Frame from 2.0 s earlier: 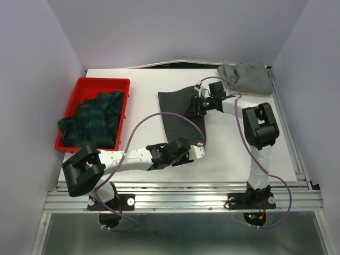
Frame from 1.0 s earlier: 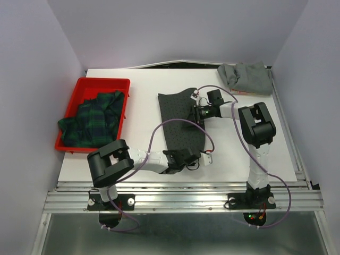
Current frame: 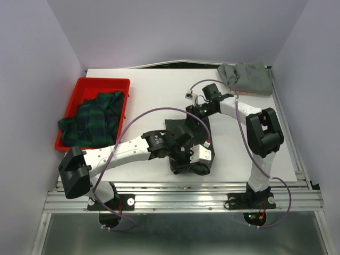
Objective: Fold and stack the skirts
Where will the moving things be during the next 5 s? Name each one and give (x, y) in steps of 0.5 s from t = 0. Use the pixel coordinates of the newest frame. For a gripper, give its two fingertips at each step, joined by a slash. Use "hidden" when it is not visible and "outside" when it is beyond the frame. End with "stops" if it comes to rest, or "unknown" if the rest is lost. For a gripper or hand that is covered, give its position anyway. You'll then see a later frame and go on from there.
dark grey dotted skirt: (191, 142) (193, 144) (193, 149) (193, 150) (192, 149) (192, 149) (192, 148) (192, 148) (192, 148) (192, 148) (190, 145)
robot's left gripper: (189, 169)/(189, 170) (191, 168)/(191, 169) (192, 148)/(192, 149) (189, 139)/(189, 140) (188, 133)/(188, 134) (183, 129)/(186, 136) (182, 113)/(186, 121) (181, 132)/(186, 137) (181, 137)/(186, 138) (176, 137)/(181, 138) (171, 133)/(176, 134)
robot's right gripper: (183, 130)/(187, 128) (181, 123)/(183, 122) (181, 135)/(183, 134) (181, 136)/(182, 135) (181, 136)/(182, 135) (180, 135)/(182, 135) (181, 109)/(186, 108) (203, 107)/(207, 106) (202, 136)/(208, 134) (203, 137)/(203, 137) (202, 134)/(202, 134)

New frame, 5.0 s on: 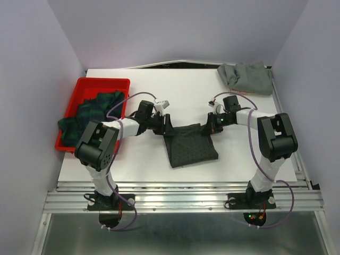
dark grey dotted skirt: (190, 145) (190, 145) (190, 145) (190, 145) (190, 145) (191, 144) (191, 141) (192, 141) (190, 137) (190, 136) (193, 122)
robot's left gripper: (171, 134)/(177, 134) (176, 126)/(180, 129) (182, 142)/(187, 143) (187, 126)/(193, 134) (202, 151)/(204, 164) (201, 157)/(202, 162) (201, 151)/(201, 151) (202, 151)/(203, 152) (200, 148)/(200, 149) (201, 148)/(202, 148) (198, 139)/(202, 150)
robot's right gripper: (202, 134)/(202, 134) (203, 120)/(208, 120) (199, 138)/(203, 139) (198, 127)/(207, 128) (214, 131)/(225, 137) (211, 137)/(221, 144) (208, 142)/(217, 150) (203, 140)/(209, 149) (202, 141)/(206, 146) (200, 138)/(204, 144) (204, 132)/(205, 133)

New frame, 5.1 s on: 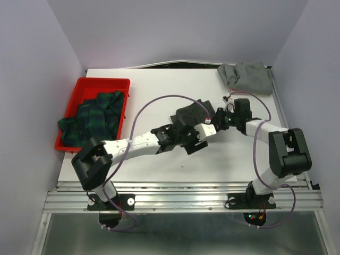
dark grey dotted skirt: (194, 118) (210, 98) (222, 84) (233, 70) (242, 68) (251, 73) (252, 74) (254, 73) stops
robot's left gripper: (194, 133)/(199, 147) (182, 122)/(190, 138) (181, 125)/(189, 141) (181, 127)/(189, 142) (181, 129)/(190, 144) (181, 130)/(190, 145) (181, 131)/(189, 145) (180, 131)/(188, 146) (171, 122)/(182, 134) (160, 104)/(172, 115) (148, 109)/(161, 118)
robot's right gripper: (206, 125)/(208, 125) (218, 99)/(220, 99) (230, 80)/(231, 79) (239, 65)/(240, 65) (251, 65)/(252, 64) (261, 73)/(262, 73) (261, 78)/(262, 78) (263, 75)/(276, 75) (268, 60)/(285, 59) (267, 54)/(285, 51) (233, 120)/(247, 121)

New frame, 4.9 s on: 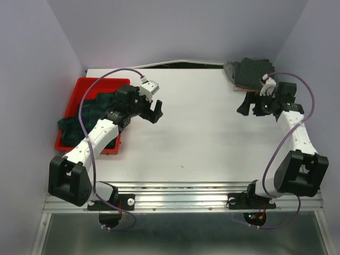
green plaid skirt: (94, 122) (94, 122) (95, 121) (96, 118) (109, 90) (142, 72) (168, 105) (186, 125) (184, 126) stops
robot's left gripper: (149, 105)/(163, 114) (118, 105)/(134, 111) (85, 115)/(102, 118) (97, 118)/(97, 118) (89, 55)/(89, 55) (142, 29)/(142, 29) (184, 53)/(184, 53) (212, 86)/(212, 86) (184, 85)/(194, 92) (157, 130)/(166, 141) (165, 139)/(173, 156)
robot's right gripper: (239, 108)/(253, 108) (231, 125)/(244, 125) (231, 124)/(244, 124) (231, 123)/(244, 124) (230, 122)/(242, 122) (230, 118)/(242, 118) (228, 116)/(239, 115) (228, 119)/(239, 118) (222, 130)/(233, 126) (211, 140)/(223, 133) (215, 133)/(219, 131)

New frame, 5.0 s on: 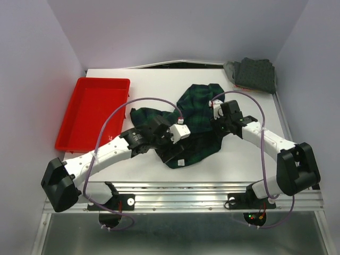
green plaid skirt: (183, 126) (183, 126) (187, 117) (183, 113) (182, 102) (184, 84) (185, 53) (184, 79) (183, 95) (184, 106) (186, 116)
robot's left gripper: (165, 139)/(173, 156) (158, 136)/(168, 151) (137, 127)/(149, 136) (138, 102)/(144, 106) (137, 72)/(137, 72) (146, 46)/(146, 46) (146, 17)/(146, 17) (147, 81)/(147, 81) (150, 105)/(150, 105) (171, 138)/(173, 144) (164, 113)/(170, 126)
robot's right gripper: (215, 133)/(219, 131) (216, 125)/(216, 125) (221, 114)/(221, 114) (231, 91)/(231, 91) (242, 59)/(242, 59) (236, 44)/(236, 44) (236, 20)/(236, 20) (223, 79)/(223, 79) (223, 104)/(223, 104) (228, 120)/(230, 118) (229, 121)/(237, 108)

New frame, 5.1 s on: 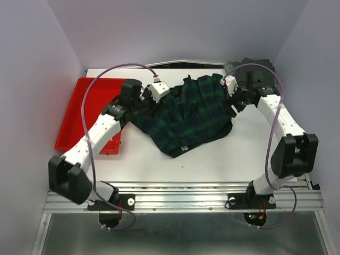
green plaid skirt: (186, 116) (188, 118) (191, 123) (193, 125) (194, 126) (195, 126) (197, 129) (203, 134) stops
robot's left gripper: (157, 103)/(164, 111) (163, 130)/(165, 133) (168, 151)/(169, 157) (163, 144)/(164, 153) (177, 152)/(178, 167) (173, 158)/(173, 158) (173, 169)/(173, 170) (171, 117)/(177, 133) (163, 102)/(170, 112) (179, 133)/(180, 134) (181, 135)/(183, 141)
robot's right gripper: (225, 113)/(233, 103) (223, 127)/(227, 125) (233, 134)/(237, 130) (237, 135)/(241, 132) (237, 137)/(241, 133) (239, 143)/(243, 139) (240, 145)/(244, 141) (237, 134)/(244, 127) (219, 116)/(228, 113) (218, 113)/(218, 113) (220, 129)/(220, 129)

